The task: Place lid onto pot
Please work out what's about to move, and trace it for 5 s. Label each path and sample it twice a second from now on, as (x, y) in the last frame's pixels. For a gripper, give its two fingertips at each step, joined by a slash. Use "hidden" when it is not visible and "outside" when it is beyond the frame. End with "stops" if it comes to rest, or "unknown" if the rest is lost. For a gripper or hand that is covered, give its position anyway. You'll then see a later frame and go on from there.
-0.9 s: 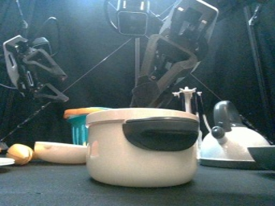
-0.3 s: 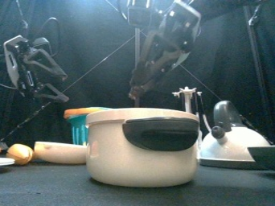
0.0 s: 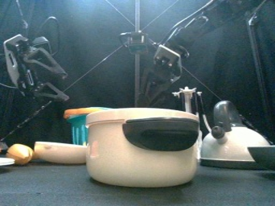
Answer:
black pot lid: hidden hidden hidden hidden hidden hidden hidden (136, 82) (139, 94) (140, 104) (140, 110)
right gripper: (137, 113)/(142, 114) (138, 140)/(144, 135) (140, 150)/(145, 145) (141, 149)/(145, 146) (141, 145)/(144, 143) (139, 127)/(143, 126) (139, 99)/(143, 100) (139, 68)/(144, 70) (140, 82)/(145, 84) (139, 92)/(145, 94) (138, 97)/(144, 99)

